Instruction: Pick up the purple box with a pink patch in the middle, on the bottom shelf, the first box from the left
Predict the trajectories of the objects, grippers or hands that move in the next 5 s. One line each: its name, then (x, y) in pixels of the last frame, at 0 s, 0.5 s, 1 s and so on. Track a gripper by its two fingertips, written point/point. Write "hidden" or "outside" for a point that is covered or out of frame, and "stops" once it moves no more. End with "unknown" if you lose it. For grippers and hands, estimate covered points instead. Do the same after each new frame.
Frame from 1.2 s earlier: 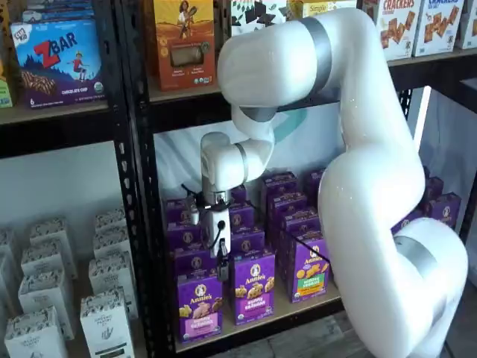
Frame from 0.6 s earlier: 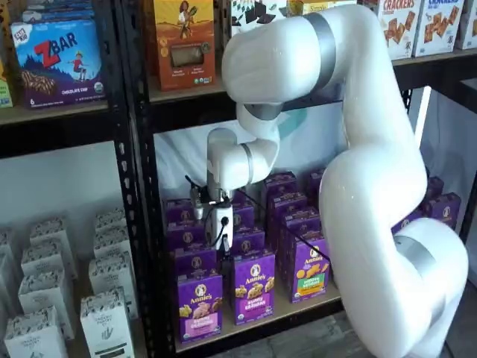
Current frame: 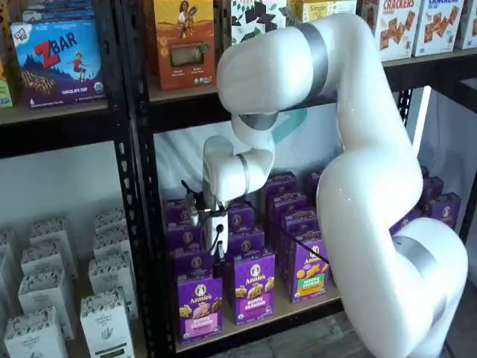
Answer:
robot gripper: (219, 275)/(213, 259) (217, 283)/(211, 266) (217, 286)/(211, 270) (216, 290)/(210, 274) (216, 293)/(210, 277) (215, 295)/(209, 279) (215, 298)/(209, 282) (213, 300)/(208, 285) (212, 301)/(207, 287) (212, 301)/(209, 289) (212, 301)/(210, 292)

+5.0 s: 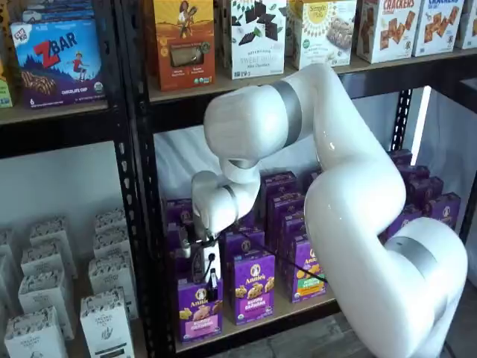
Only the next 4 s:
purple box with pink label: (200, 307) (200, 308) (200, 308) (200, 308) (203, 305) (205, 303) (208, 299) (214, 292) (223, 288)
robot gripper: (212, 301)/(210, 292) (212, 301)/(210, 293) (212, 301)/(210, 293) (213, 300)/(211, 293) (216, 296)/(213, 289) (218, 292)/(216, 286) (221, 287)/(219, 281) (228, 279)/(226, 273) (238, 275)/(235, 269)

